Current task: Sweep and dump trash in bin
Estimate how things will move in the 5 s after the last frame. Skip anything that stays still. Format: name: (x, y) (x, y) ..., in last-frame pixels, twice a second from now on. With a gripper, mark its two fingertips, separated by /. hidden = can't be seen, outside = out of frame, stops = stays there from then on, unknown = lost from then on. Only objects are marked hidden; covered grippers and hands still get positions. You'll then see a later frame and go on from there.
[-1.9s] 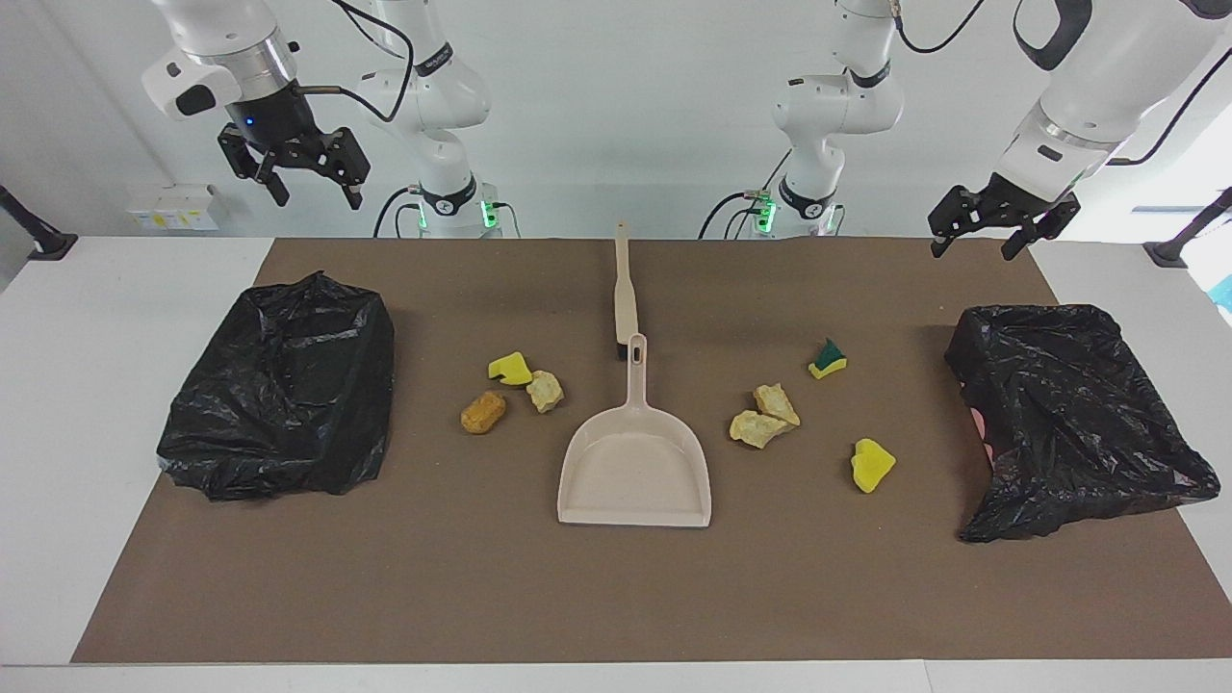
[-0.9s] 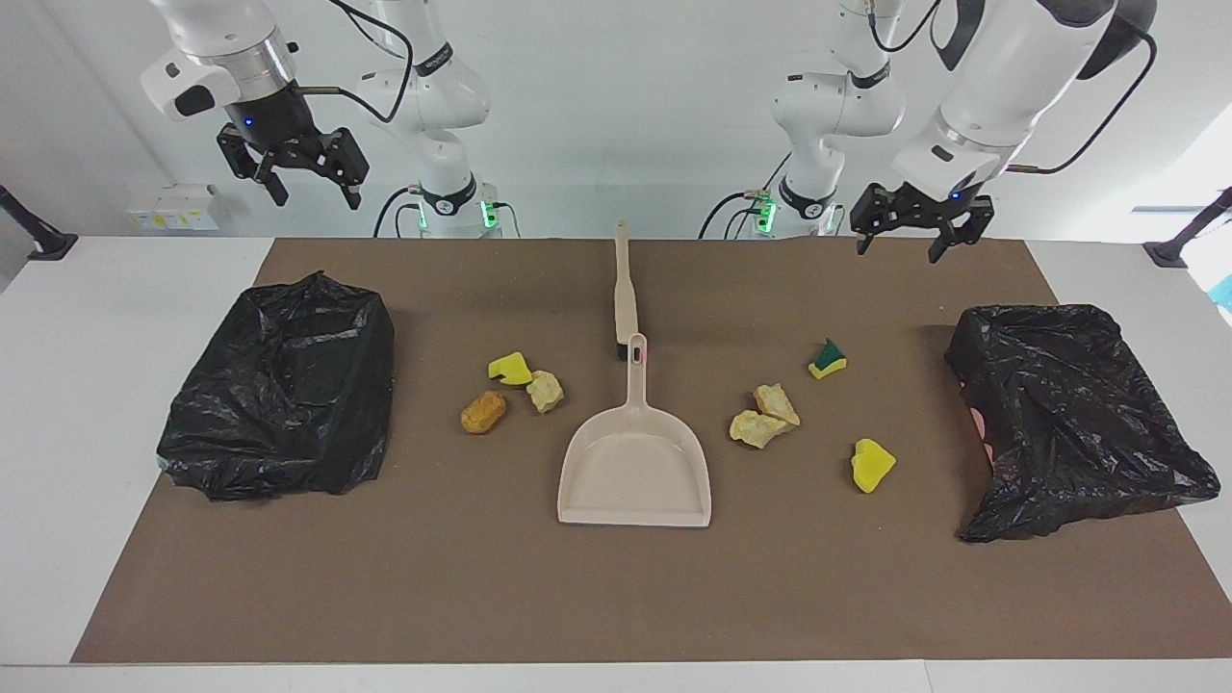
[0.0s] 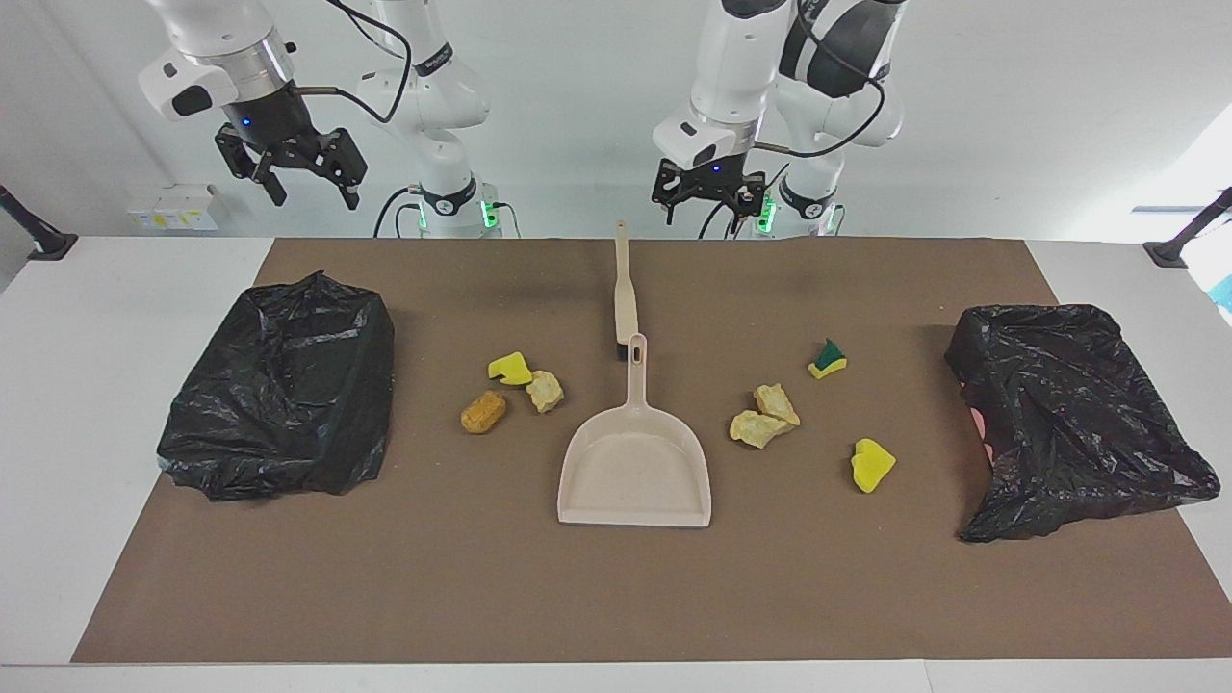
beige hand brush: (624, 296) (624, 296) (624, 296) (624, 296) (622, 298) (660, 306) (728, 323) (817, 352) (860, 351) (817, 349) (790, 354)
green and yellow sponge: (828, 360) (828, 360) (828, 360) (828, 360) (828, 360) (828, 360) (828, 360) (828, 360) (828, 360) (784, 361) (751, 365)
robot's left gripper: (674, 222)/(733, 230) (624, 241)/(675, 246) (602, 261)/(648, 266) (598, 258)/(642, 262) (613, 265)/(628, 266) (645, 266)/(657, 265) (699, 282)/(712, 278) (783, 315)/(796, 308) (833, 313)/(845, 305) (791, 315)/(804, 311) (756, 319)/(769, 317)
robot's right gripper: (284, 201)/(352, 205) (283, 201)/(351, 205) (282, 200)/(350, 203) (277, 199)/(345, 202) (277, 199)/(345, 202) (277, 199)/(345, 202) (285, 198)/(352, 200) (405, 271)/(469, 271) (543, 337)/(600, 343) (601, 366)/(654, 371) (612, 373)/(660, 377)

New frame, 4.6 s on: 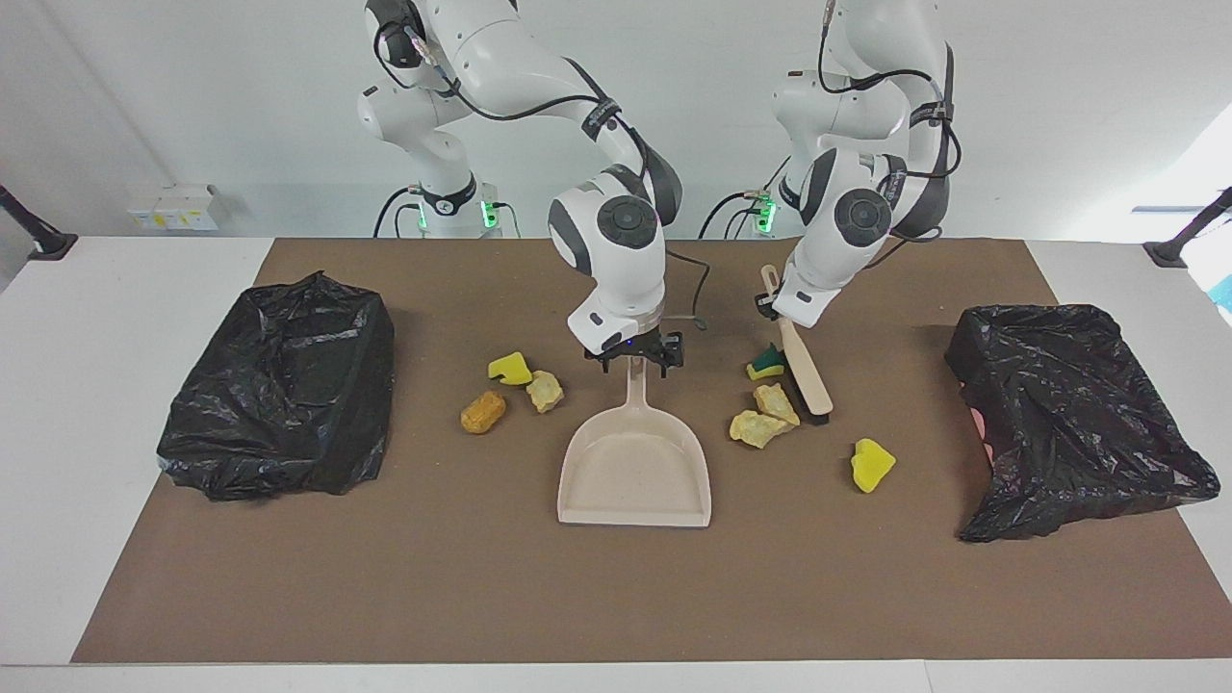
beige hand brush: (797, 350) (787, 356) (864, 391) (932, 416) (901, 423) (858, 418) (824, 406) (765, 379) (717, 352) (738, 357) (785, 366)
beige dustpan: (635, 452) (635, 452) (643, 458) (633, 397) (651, 368) (662, 360) stops
green and yellow sponge: (766, 362) (745, 366) (745, 366) (745, 366) (745, 366) (745, 366) (745, 364) (743, 349) (719, 331) (715, 334) (723, 343)
yellow sponge wedge: (872, 464) (872, 464) (872, 464) (872, 464) (855, 464) (825, 462) (790, 448) (727, 412) (676, 371) (665, 364) (663, 364)
pale bread piece: (776, 402) (768, 402) (768, 402) (768, 402) (768, 402) (768, 402) (765, 399) (737, 374) (693, 343) (682, 339) (683, 341)
crusty bread piece: (757, 429) (755, 429) (755, 429) (755, 429) (755, 429) (754, 429) (746, 428) (697, 418) (659, 392) (651, 386) (651, 387)
robot's left gripper: (775, 318)/(788, 315) (764, 322)/(777, 320) (832, 350)/(845, 346) (905, 374)/(919, 374) (884, 383)/(898, 385) (853, 374)/(867, 377) (827, 364)/(841, 368) (776, 338)/(789, 344) (723, 302)/(734, 309) (762, 317)/(775, 323) (780, 324)/(795, 325)
robot's right gripper: (609, 369)/(661, 374) (617, 376)/(654, 379) (618, 381)/(636, 378) (566, 328)/(582, 319) (564, 323)/(574, 309) (588, 324)/(596, 310) (605, 317)/(614, 305) stops

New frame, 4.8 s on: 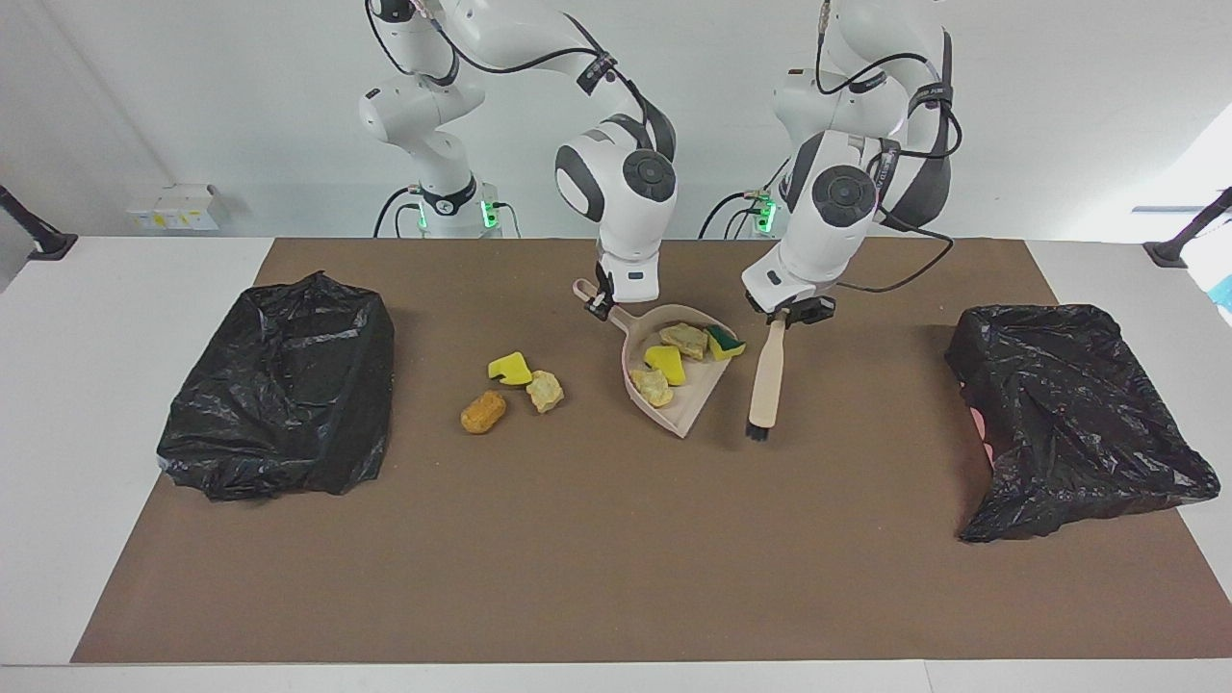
beige hand brush: (768, 370) (807, 362) (805, 360) (805, 360) (805, 360) (757, 344) (707, 323) (686, 311) stops
beige dustpan: (672, 360) (670, 360) (666, 363) (661, 365) (603, 371) (457, 342) (320, 312) (246, 307) (226, 321) (220, 321) (211, 317)
green and yellow sponge: (724, 343) (722, 343) (718, 344) (715, 346) (670, 348) (531, 315) (392, 287) (310, 288) (299, 299) (321, 310) (329, 314)
yellow sponge wedge: (664, 364) (662, 364) (660, 366) (655, 367) (598, 373) (454, 343) (316, 314) (241, 307) (237, 323) (261, 331) (267, 332)
pale bread piece: (683, 341) (681, 341) (678, 342) (674, 344) (623, 346) (483, 314) (345, 284) (266, 280) (254, 295) (278, 301) (295, 299)
crusty bread piece: (651, 387) (651, 387) (647, 389) (642, 391) (578, 397) (431, 373) (292, 345) (219, 340) (226, 356) (257, 362) (262, 364)
robot's left gripper: (771, 322)/(786, 326) (795, 316)/(809, 316) (791, 319)/(804, 319) (791, 320)/(805, 320) (790, 322)/(804, 323) (758, 314)/(771, 314) (675, 280)/(687, 279) (666, 276)/(678, 275) (673, 293)/(709, 289) (748, 351)/(796, 343) (833, 366)/(888, 365)
robot's right gripper: (602, 318)/(612, 306) (601, 319)/(610, 308) (596, 324)/(606, 312) (594, 323)/(603, 311) (522, 323)/(534, 310) (380, 299)/(394, 284) (207, 267)/(222, 253) (145, 266)/(161, 252) (119, 285)/(131, 269) (117, 294)/(124, 276) (108, 295)/(113, 277)

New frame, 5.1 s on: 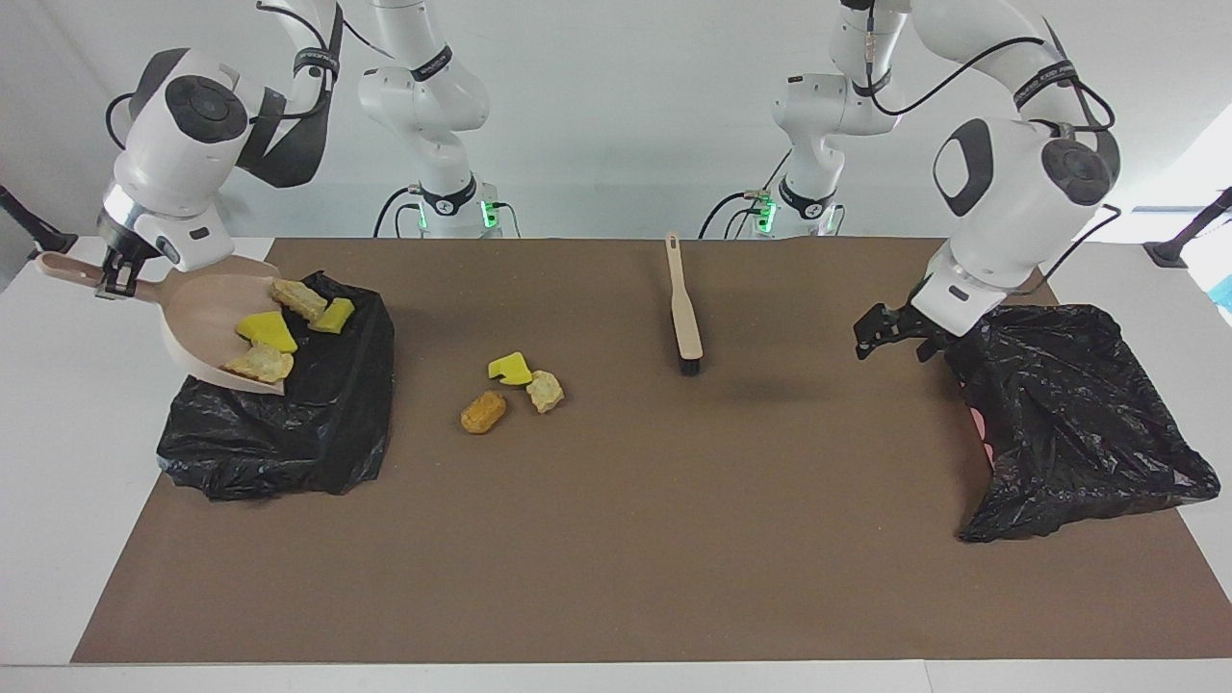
beige dustpan: (208, 316) (196, 295) (191, 300) (199, 300) (217, 295) (279, 293) (411, 343) (527, 413) (622, 466) (664, 485) (678, 491)
yellow sponge wedge: (266, 331) (266, 304) (285, 335) (294, 355) stops
crusty bread piece: (260, 364) (260, 337) (253, 348) (293, 373) (321, 393) stops
robot's left gripper: (862, 356)/(918, 357) (906, 331)/(966, 332) (917, 291)/(981, 294) (926, 285)/(990, 287) stops
robot's right gripper: (105, 294)/(109, 275) (100, 279)/(101, 259) (88, 279)/(88, 259) (98, 276)/(99, 256) (109, 269)/(110, 248) (178, 231)/(191, 215) (347, 253)/(368, 245) (506, 320)/(527, 318) (617, 381)/(637, 381) (661, 410)/(679, 410) (661, 400)/(705, 399)

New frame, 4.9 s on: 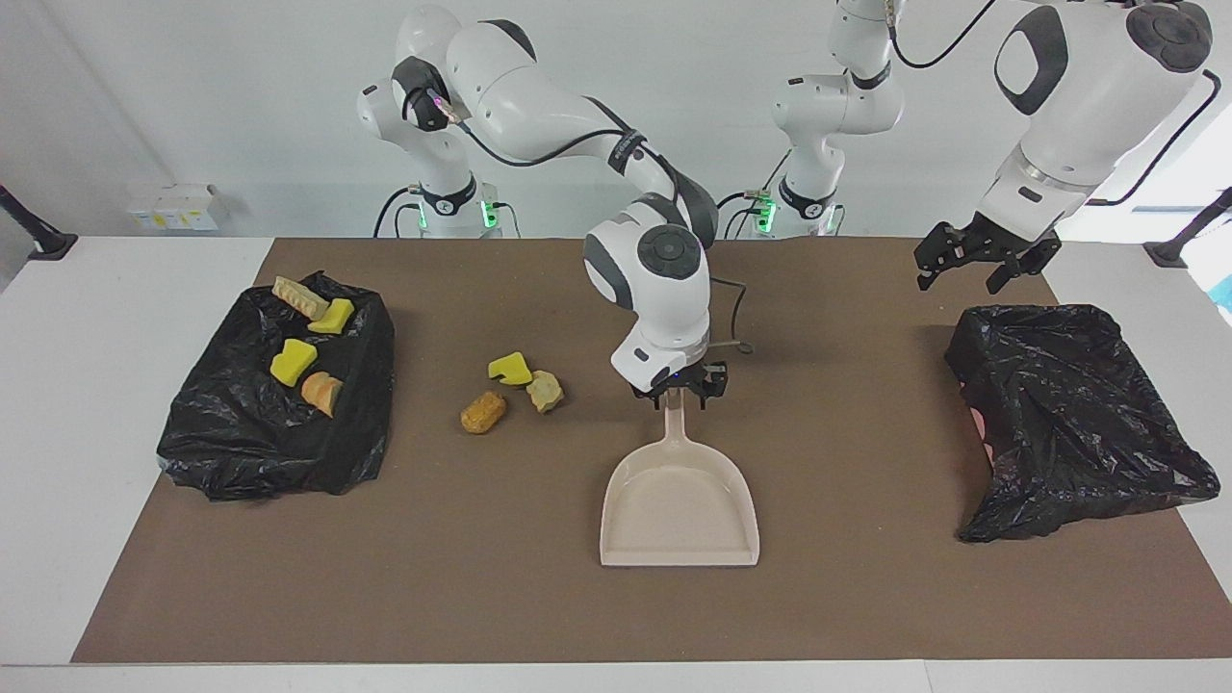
beige hand brush: hidden (683, 310) (683, 310) (683, 310) (687, 308) (664, 306) (551, 298) (447, 345) (439, 366) (489, 356) (477, 345)
beige dustpan: (678, 491) (678, 491) (678, 491) (678, 491) (678, 491) (678, 491) (678, 491) (678, 491) (674, 491) (681, 460) (680, 425)
brown nugget: (483, 412) (483, 412) (483, 412) (483, 412) (483, 412) (483, 412) (483, 412) (483, 412) (483, 412) (522, 393) (526, 389)
robot's left gripper: (927, 285)/(991, 287) (927, 285)/(991, 287) (927, 285)/(991, 287) (879, 287)/(947, 296) (796, 309)/(861, 318) (703, 378)/(762, 384) (651, 402)/(706, 407) (652, 412)/(689, 415) (667, 411)/(686, 413) (714, 377)/(732, 385) (743, 369)/(753, 383)
robot's right gripper: (661, 406)/(699, 406) (655, 295)/(712, 290) (660, 254)/(708, 246) (649, 264)/(692, 258) (670, 263)/(683, 261) (650, 258)/(662, 256) (542, 239)/(557, 238) (435, 283)/(450, 283) (425, 310)/(440, 309) (473, 302)/(487, 300) (478, 286)/(492, 288)

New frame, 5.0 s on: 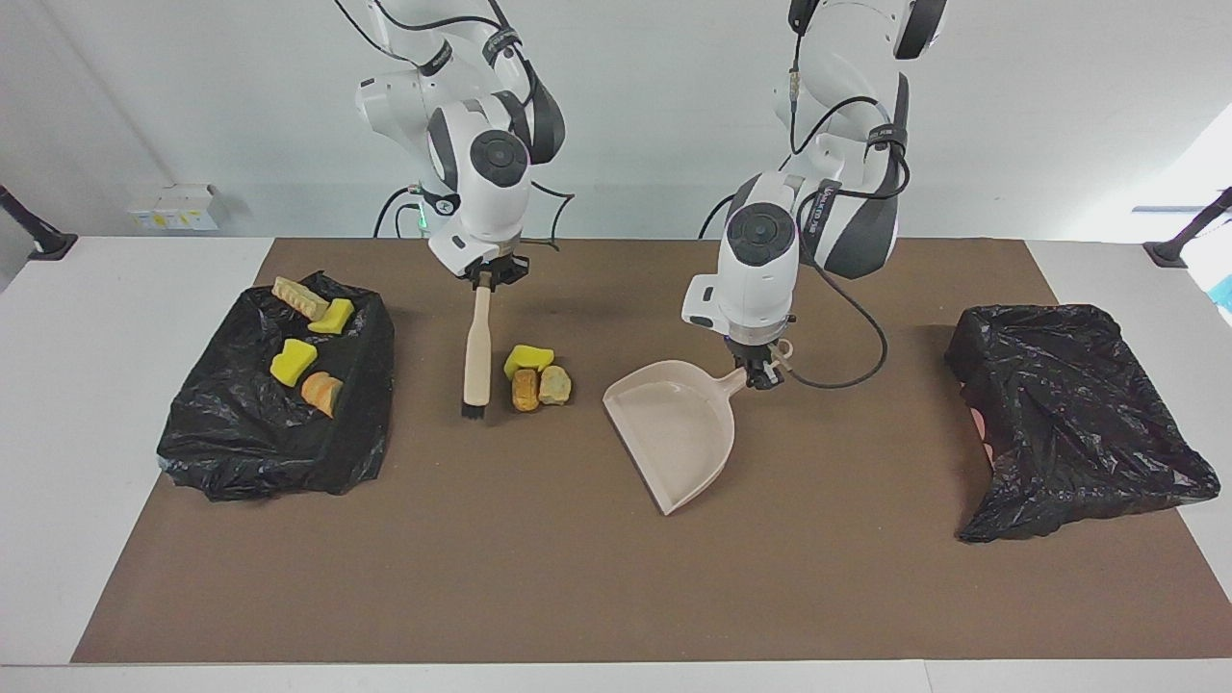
beige hand brush: (477, 345) (452, 343) (520, 343) (575, 326) (594, 296) (588, 255) (615, 255) (638, 286) stops
beige dustpan: (680, 425) (676, 398) (651, 379) (649, 375) (653, 383) (677, 398) (738, 409) (830, 400) (934, 382) (1033, 361) (1108, 361)
notched yellow sponge piece: (527, 360) (527, 360) (551, 354) (658, 367) (671, 391) (698, 406) (760, 419) (855, 409) (956, 392) (1058, 369) (1132, 366)
small bread chunk: (554, 385) (554, 385) (566, 385) (620, 390) (646, 397) (673, 412) (735, 425) (830, 417) (932, 401) (1033, 379) (1099, 378)
brown nugget: (526, 389) (526, 389) (541, 389) (593, 380) (618, 386) (643, 394) (704, 403) (797, 392) (901, 373) (999, 353) (1056, 356)
robot's left gripper: (743, 369)/(753, 383) (742, 358)/(747, 374) (718, 344)/(722, 359) (713, 340)/(718, 354) (718, 351)/(724, 364) (741, 369)/(747, 383) (808, 377)/(817, 393) (914, 362)/(925, 379) (1007, 348)/(1020, 365) (1116, 316)/(1131, 331) (1209, 307)/(1226, 323)
robot's right gripper: (478, 286)/(492, 288) (460, 284)/(474, 287) (519, 288)/(532, 289) (586, 269)/(598, 269) (591, 240)/(605, 240) (576, 194)/(590, 193) (610, 203)/(623, 203) (632, 237)/(645, 237) (636, 244)/(648, 243) (625, 253)/(656, 252) (575, 291)/(626, 293)

